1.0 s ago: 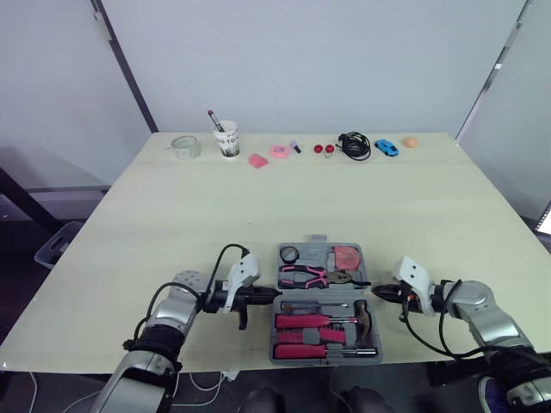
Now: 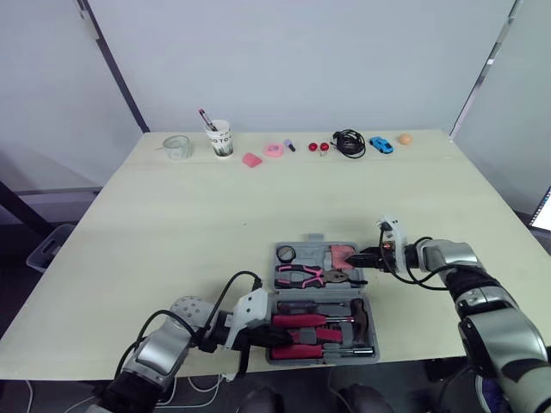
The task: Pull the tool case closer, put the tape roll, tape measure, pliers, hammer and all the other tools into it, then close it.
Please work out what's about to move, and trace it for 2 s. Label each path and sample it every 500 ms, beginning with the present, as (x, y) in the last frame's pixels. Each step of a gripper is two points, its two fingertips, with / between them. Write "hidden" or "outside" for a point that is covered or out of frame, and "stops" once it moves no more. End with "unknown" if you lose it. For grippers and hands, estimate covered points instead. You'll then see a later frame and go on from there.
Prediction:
gray plastic tool case: (321, 303) (320, 301) (319, 303) (321, 317) (323, 328)
left gripper: (293, 337)/(291, 340) (294, 334)/(292, 337) (279, 334)/(277, 336) (233, 305)/(241, 318) (202, 283)/(217, 305)
right gripper: (346, 259)/(345, 261) (335, 253)/(334, 254) (353, 242)/(347, 252) (388, 263)/(377, 285) (410, 281)/(397, 311)

